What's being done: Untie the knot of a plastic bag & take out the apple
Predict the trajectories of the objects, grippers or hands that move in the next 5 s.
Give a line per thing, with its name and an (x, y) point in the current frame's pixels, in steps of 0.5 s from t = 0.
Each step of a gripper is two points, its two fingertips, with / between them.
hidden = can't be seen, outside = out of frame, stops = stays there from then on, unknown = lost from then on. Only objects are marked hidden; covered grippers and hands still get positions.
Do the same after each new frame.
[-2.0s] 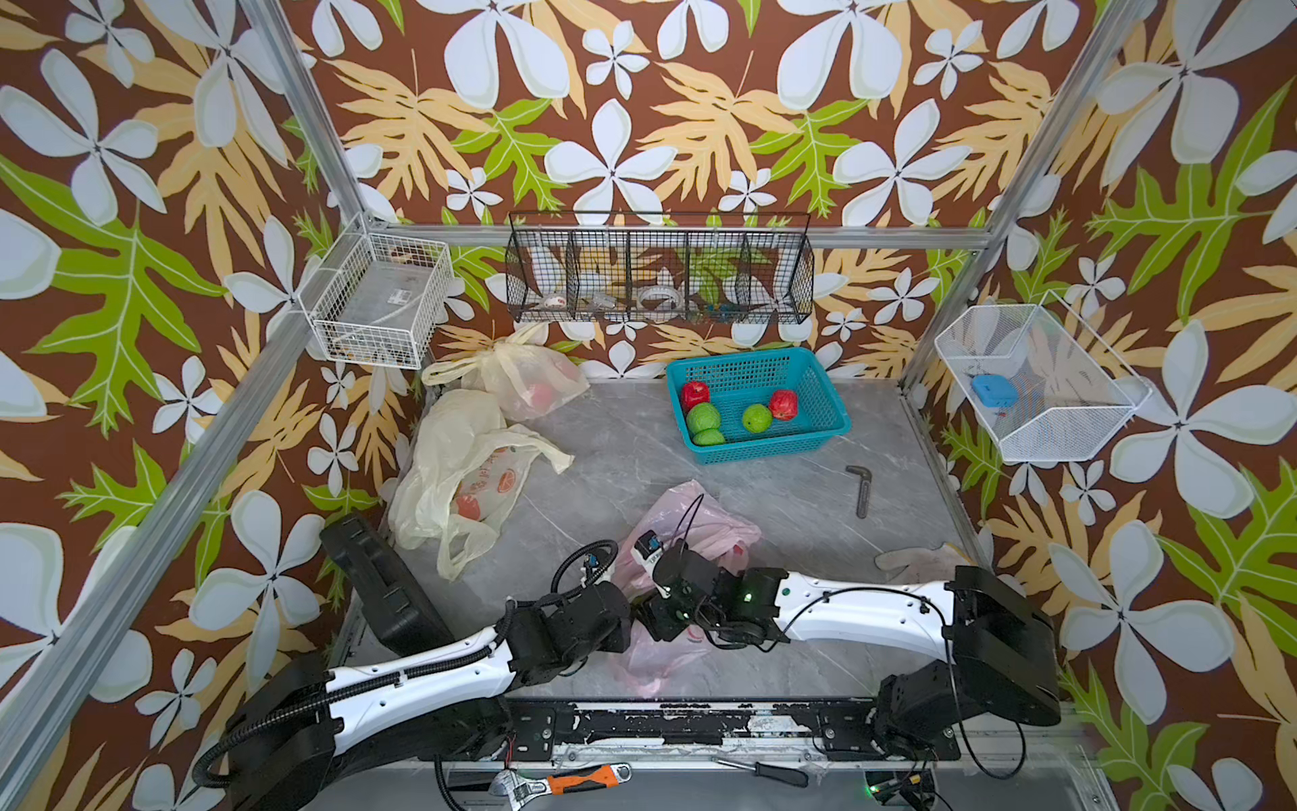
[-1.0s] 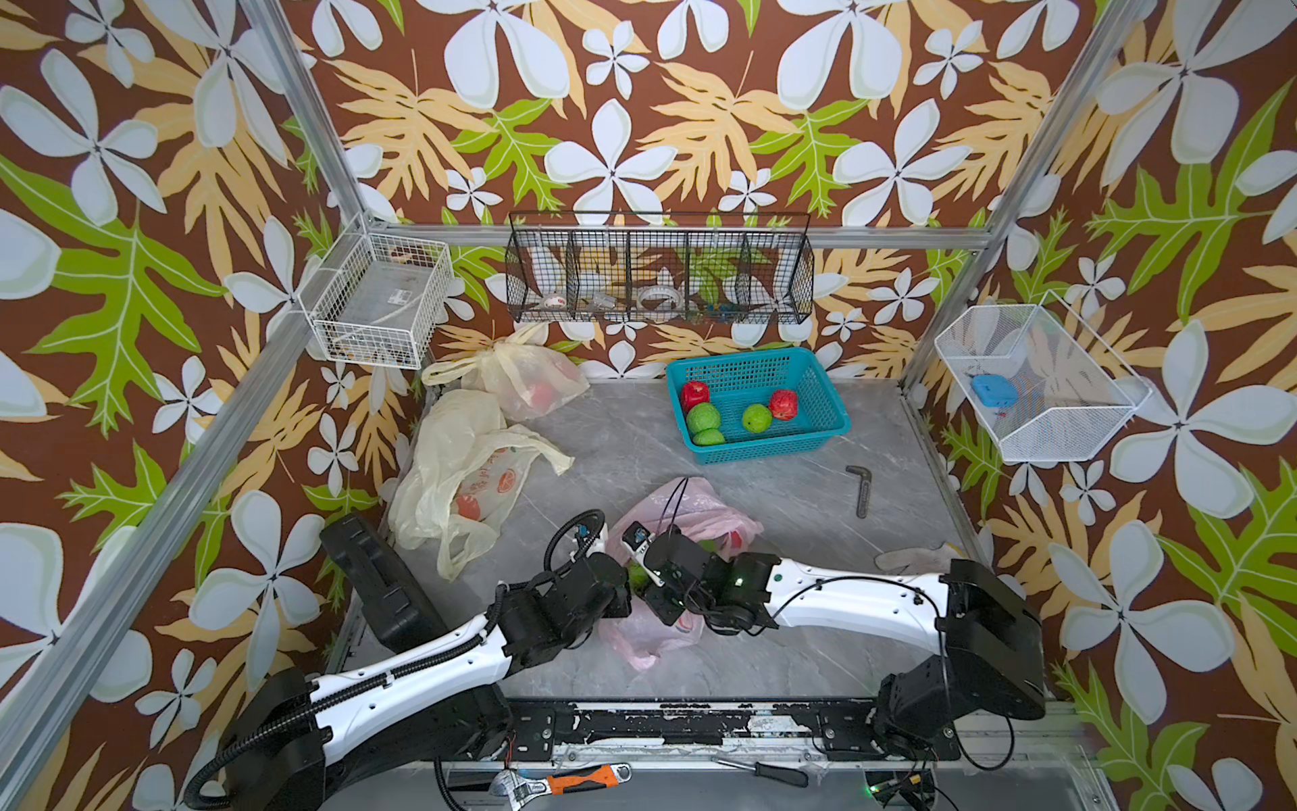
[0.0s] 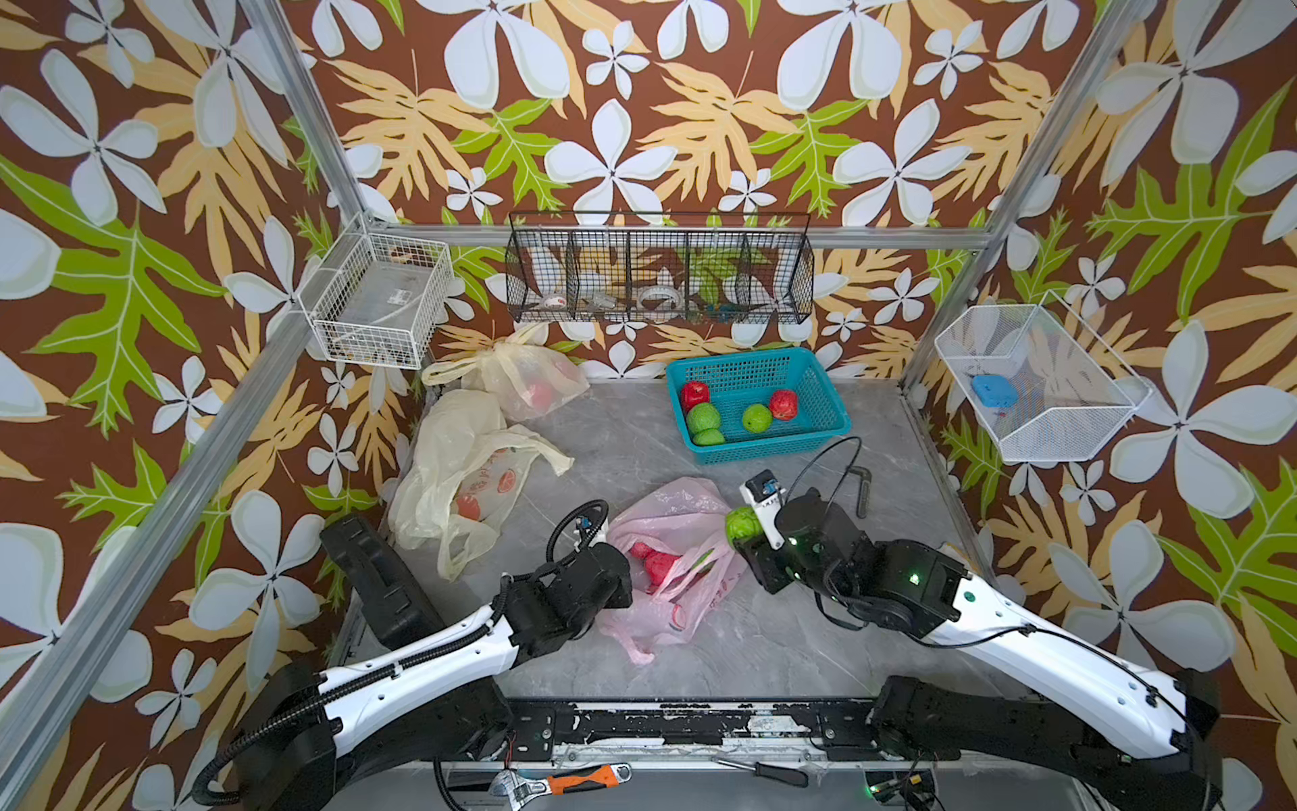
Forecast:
pink plastic bag: (673, 562) (685, 551) (689, 549) (689, 547) (681, 547) stops
green apple: (744, 527) (756, 422) hidden hidden (772, 430) stops
pinkish red apple: (661, 566) (663, 562) (665, 558) (665, 556) (663, 551) (659, 548) (659, 547) hidden hidden (659, 533) (684, 489)
robot's left gripper: (619, 566)/(621, 566) (632, 547)/(634, 547) (635, 540)/(637, 540) (635, 534)/(637, 534) (633, 531)/(634, 531) (637, 536)/(639, 536) (636, 536)/(638, 536) stops
robot's right gripper: (737, 542)/(762, 527) (742, 440)/(767, 435) (714, 424)/(742, 420) (711, 421)/(744, 415) (664, 495)/(686, 484) (643, 556)/(646, 555) (658, 552)/(676, 544) (647, 547)/(682, 533) (645, 543)/(668, 531) (647, 546)/(671, 533) (664, 493)/(691, 480)

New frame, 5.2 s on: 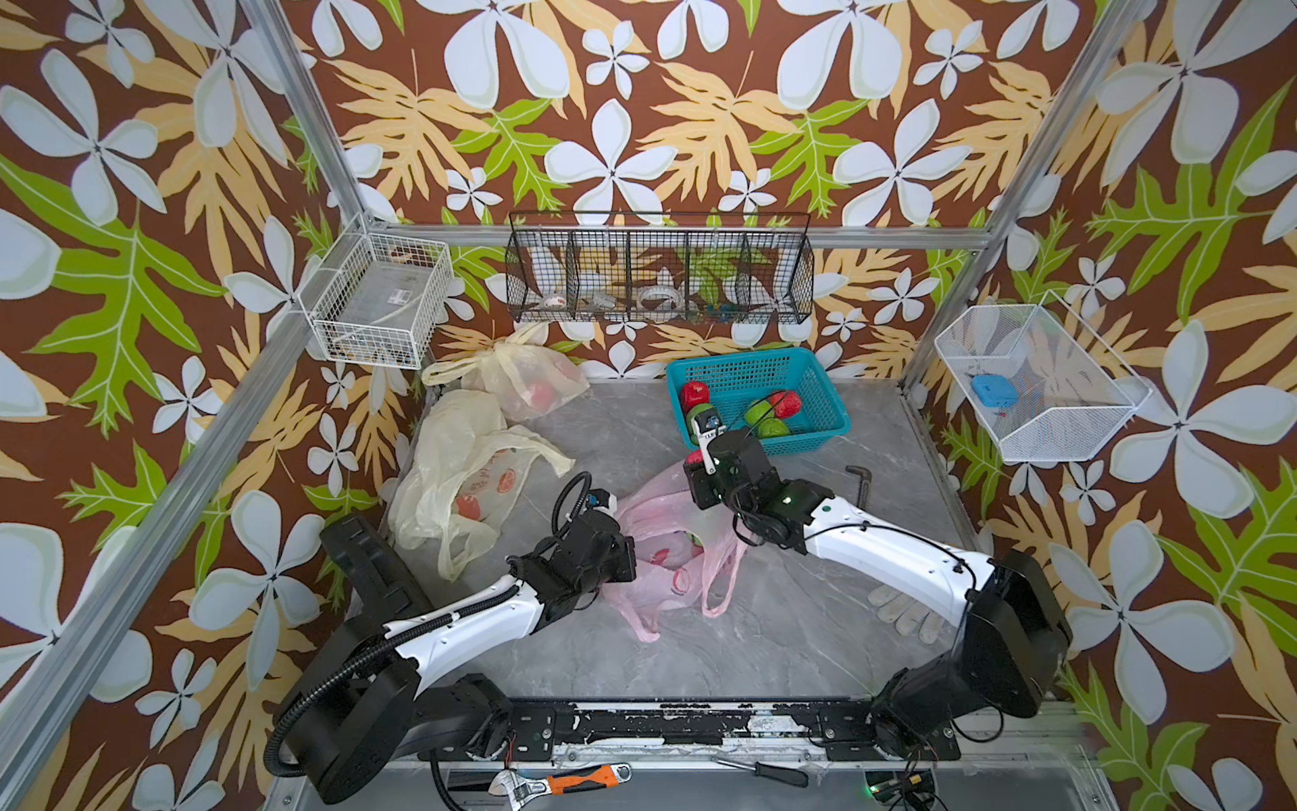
pinkish red apple: (697, 466) hidden hidden hidden hidden (740, 434) stops
robot's right gripper: (686, 467)/(713, 457) (702, 436)/(728, 430) (706, 421)/(731, 416) (710, 424)/(743, 418) (702, 464)/(735, 454) (671, 550)/(681, 544) (680, 531)/(702, 520) (683, 514)/(717, 499) (663, 507)/(689, 493) (663, 532)/(678, 520) (672, 557)/(686, 542)

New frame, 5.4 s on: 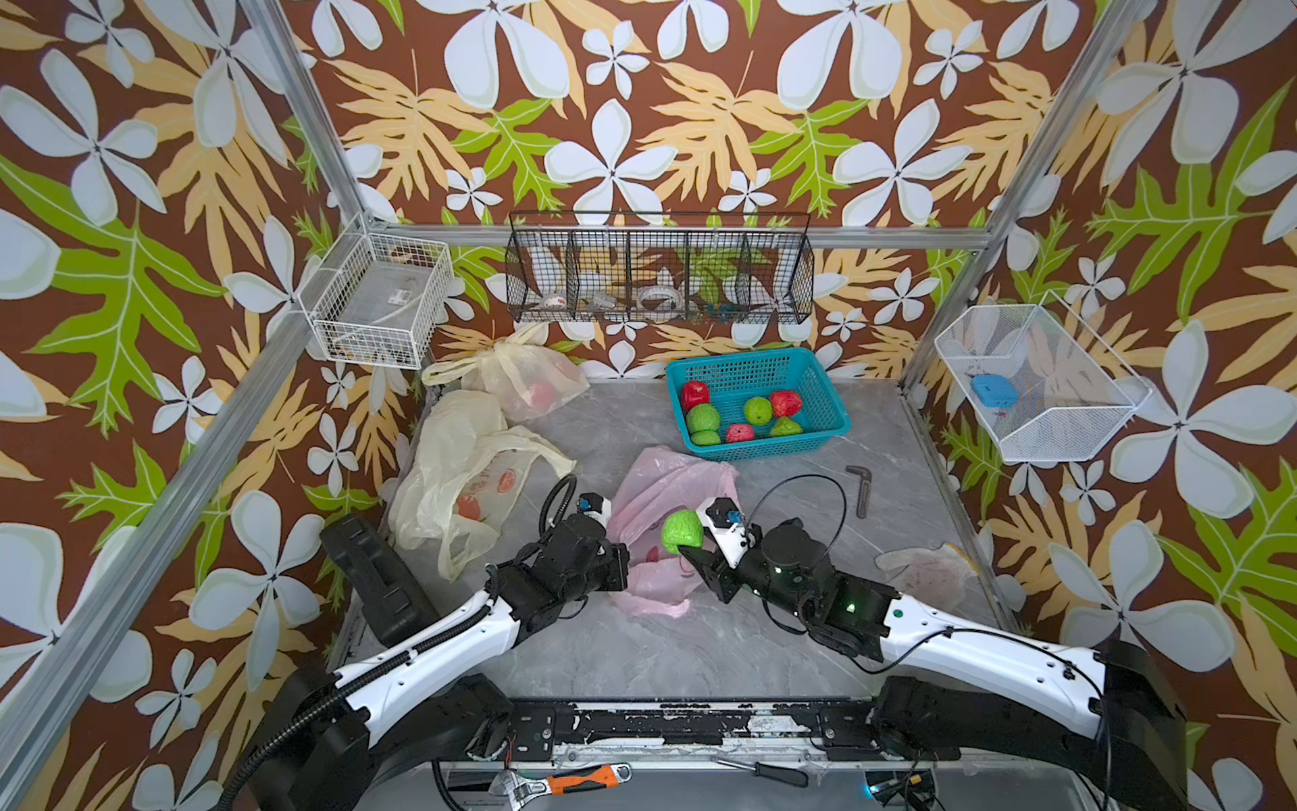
bright green apple: (681, 531) (710, 484) (740, 437) (752, 416) (756, 416) hidden hidden hidden (805, 426) stops
robot's left gripper: (627, 556)/(628, 556) (626, 558)/(628, 558) (624, 549)/(626, 549) (634, 520)/(636, 520) (635, 519)/(637, 519) (635, 514)/(637, 514) (637, 516)/(638, 516) (623, 515)/(645, 518) (600, 513)/(633, 518) (589, 524)/(598, 524) (604, 517)/(606, 517)
robot's right gripper: (679, 547)/(696, 529) (722, 491)/(744, 480) (749, 438)/(771, 438) (739, 425)/(765, 426) (739, 421)/(771, 423) (749, 419)/(781, 421) (749, 427)/(781, 429) (703, 478)/(734, 472) (637, 557)/(653, 545) (630, 553)/(646, 540) (624, 527)/(655, 507)

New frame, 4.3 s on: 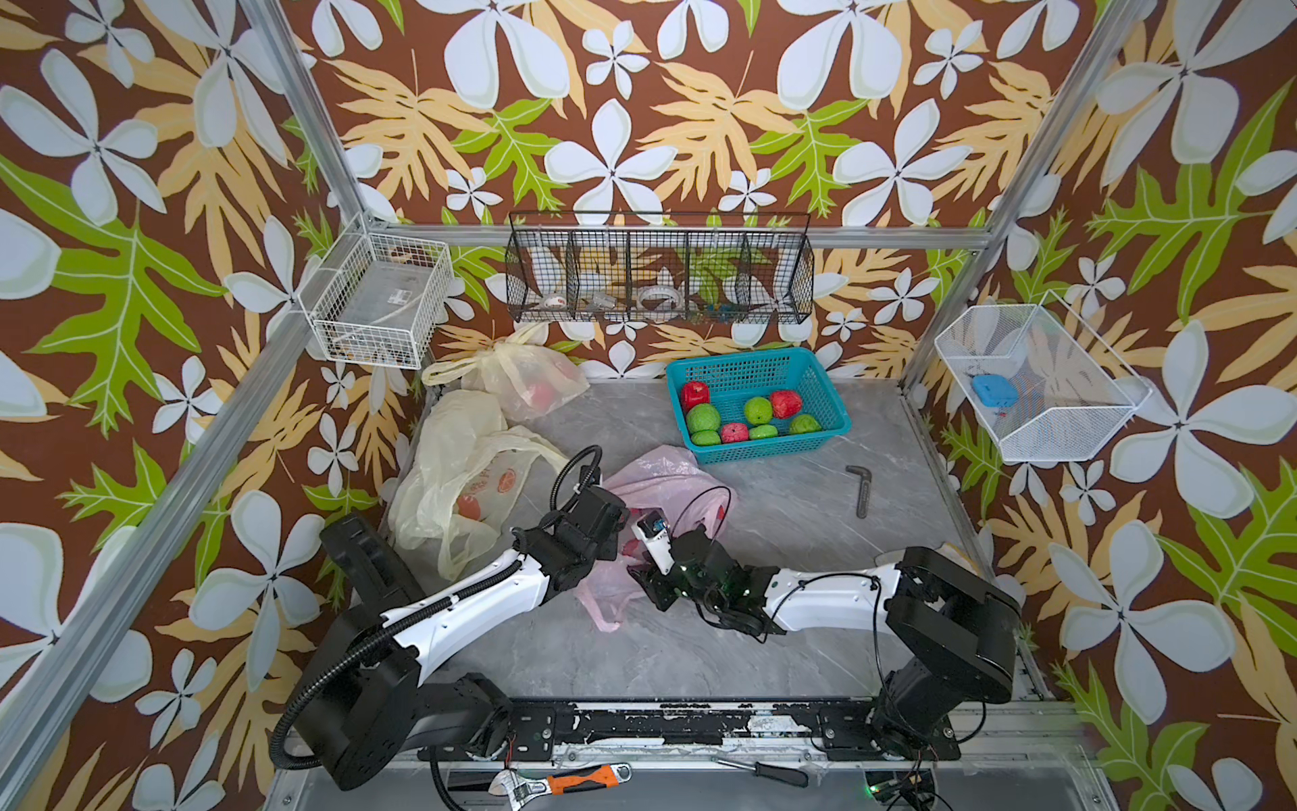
red apple: hidden hidden hidden hidden hidden (649, 526) (686, 485) (736, 440) hidden hidden hidden
robot's left gripper: (584, 523)/(607, 525) (600, 521)/(601, 521) (612, 508)/(614, 508) (615, 521)/(617, 521) (598, 537)/(600, 537) (602, 538)/(603, 538) (603, 549)/(604, 549) (609, 552)/(611, 552) (624, 520)/(625, 520) (623, 530)/(624, 531) (623, 535)/(625, 535)
robot's right gripper: (628, 570)/(643, 556) (624, 538)/(654, 518) (602, 517)/(632, 492) (593, 515)/(605, 502) (624, 523)/(638, 509) (630, 535)/(645, 518) (659, 489)/(676, 474) (742, 434)/(762, 431) (769, 409)/(788, 410) (771, 401)/(792, 405) (767, 407)/(801, 411)

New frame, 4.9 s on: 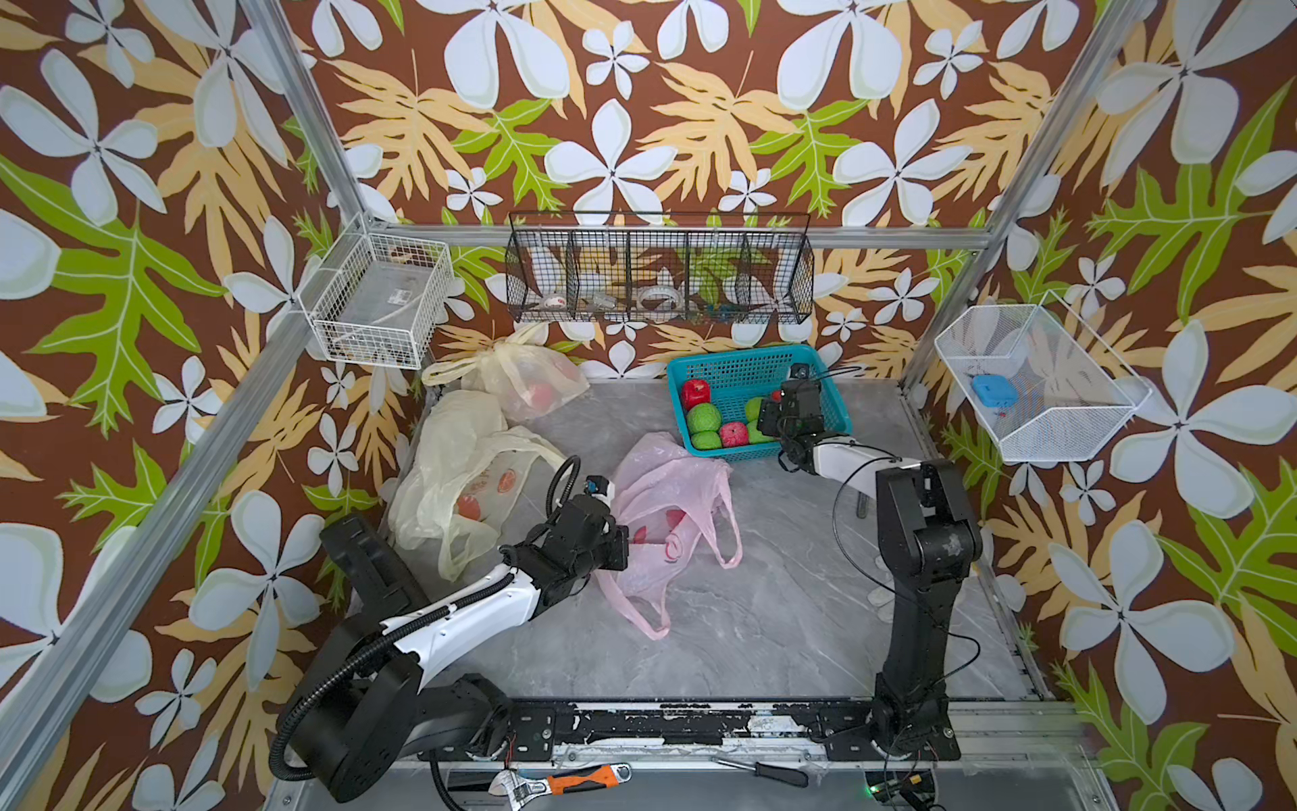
pink plastic bag: (667, 519) (667, 522) (665, 523) (661, 527) (653, 544) (648, 554) stops
green apple: (760, 432) (759, 428) (746, 418) (734, 412) stops
robot's left gripper: (623, 535)/(624, 535) (619, 542)/(621, 542) (620, 539)/(622, 540) (617, 540)/(619, 540) (605, 566)/(607, 567) (603, 578)/(605, 578) (603, 571)/(604, 571) (604, 574)/(606, 574) (614, 575)/(615, 574) (613, 581)/(614, 581) (605, 600)/(607, 599)
robot's right gripper: (765, 406)/(798, 411) (773, 405)/(790, 406) (769, 413)/(780, 412) (759, 424)/(775, 421) (704, 454)/(735, 440) (625, 463)/(658, 449) (632, 478)/(633, 478) (650, 477)/(673, 466) (653, 553)/(674, 541) (620, 572)/(651, 553) (627, 589)/(666, 567)

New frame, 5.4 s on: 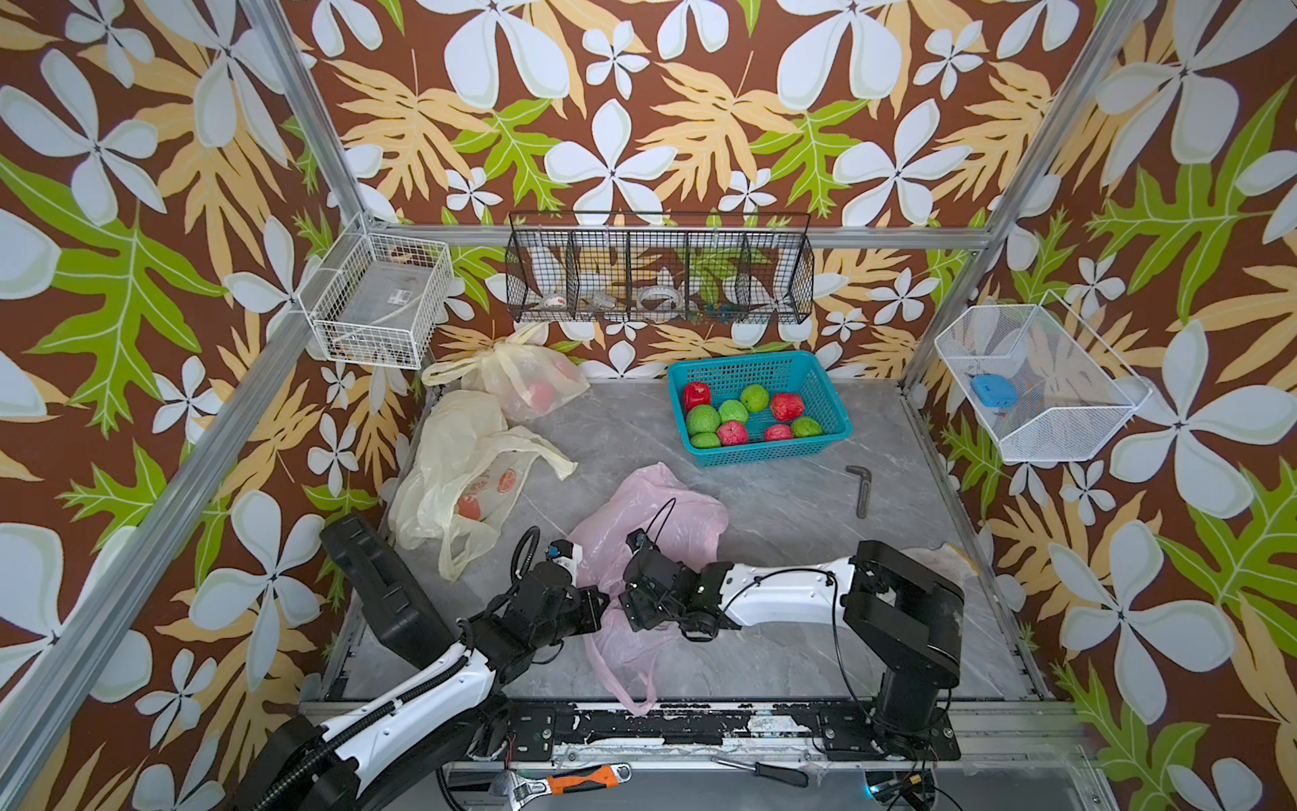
pink plastic bag: (648, 560) (646, 556) (644, 554) (642, 554) (640, 552) (635, 544) (626, 529) (616, 501) (609, 464) (616, 435) (616, 434)
dark red fruit: hidden (632, 586) (679, 487) (715, 436) (732, 411) (733, 410) (734, 411) (735, 414) (736, 416) (736, 416) hidden
robot's left gripper: (607, 600)/(608, 599) (608, 592)/(610, 591) (604, 583)/(606, 582) (599, 584)/(600, 584) (595, 590)/(596, 589) (593, 576)/(595, 575) (597, 568)/(599, 568) (589, 498)/(590, 497) (579, 436)/(580, 435) (586, 412)/(600, 398) (575, 389)/(602, 376)
robot's right gripper: (625, 604)/(661, 583) (618, 583)/(648, 563) (663, 489)/(697, 474) (701, 419)/(734, 412) (722, 402)/(761, 402) (726, 397)/(767, 397) (730, 413)/(768, 409) (739, 426)/(753, 425) (741, 423)/(757, 421) (713, 417)/(731, 414) (636, 438)/(660, 428)

